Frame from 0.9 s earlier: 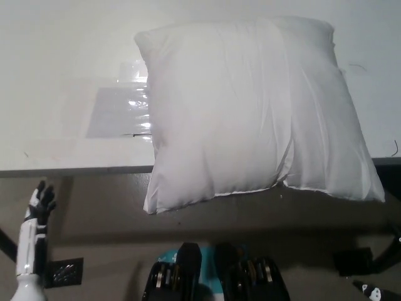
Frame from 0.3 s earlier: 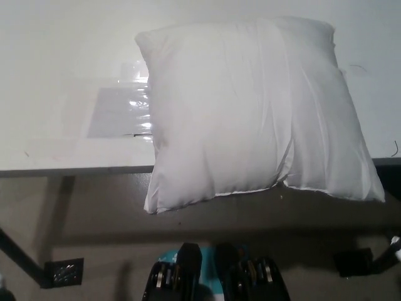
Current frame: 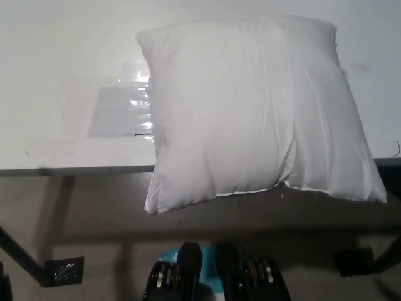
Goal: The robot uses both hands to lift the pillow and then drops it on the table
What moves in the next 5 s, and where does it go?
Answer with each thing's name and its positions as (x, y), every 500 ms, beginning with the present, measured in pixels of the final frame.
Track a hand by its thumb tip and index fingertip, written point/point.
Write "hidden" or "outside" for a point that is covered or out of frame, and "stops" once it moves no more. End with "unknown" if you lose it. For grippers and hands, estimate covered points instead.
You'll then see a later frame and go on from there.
white pillow: (249, 112) (249, 112) (249, 112) (249, 112) (249, 112) (243, 105) (240, 102) (235, 89) (233, 55) (244, 12) (245, 5)
left robot hand: outside (1, 68)/(7, 47) (57, 83)/(65, 77) (101, 79)/(107, 76) (130, 86)/(134, 84) (156, 82)/(154, 86) (159, 81)/(157, 85) (153, 67)/(154, 73) (139, 22)/(142, 29) outside outside
right robot hand: outside (371, 112)/(400, 60) (337, 112)/(378, 51) (321, 105)/(358, 73) (341, 93)/(364, 84) (322, 99)/(336, 90) (314, 105)/(326, 87) (307, 95)/(316, 73) (320, 58)/(332, 28) outside outside

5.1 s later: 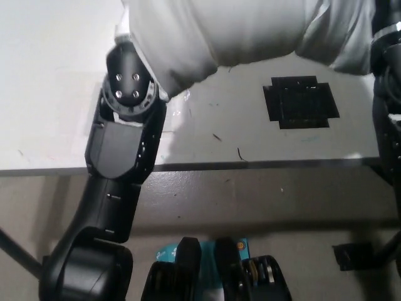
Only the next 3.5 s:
white pillow: (244, 5) (239, 47) (227, 90) (223, 101) stops
left robot hand: outside (153, 2)/(142, 15) (154, 69)/(143, 77) (151, 87)/(132, 87) (106, 82)/(90, 60) (63, 113)/(52, 76) (64, 208)/(59, 169) (75, 245)/(75, 215)
right robot hand: outside (321, 69)/(327, 34) (306, 100)/(315, 70) (300, 93)/(311, 66) (326, 107)/(354, 54) (362, 142)/(400, 81) (373, 244)/(400, 223) (380, 247)/(400, 223)

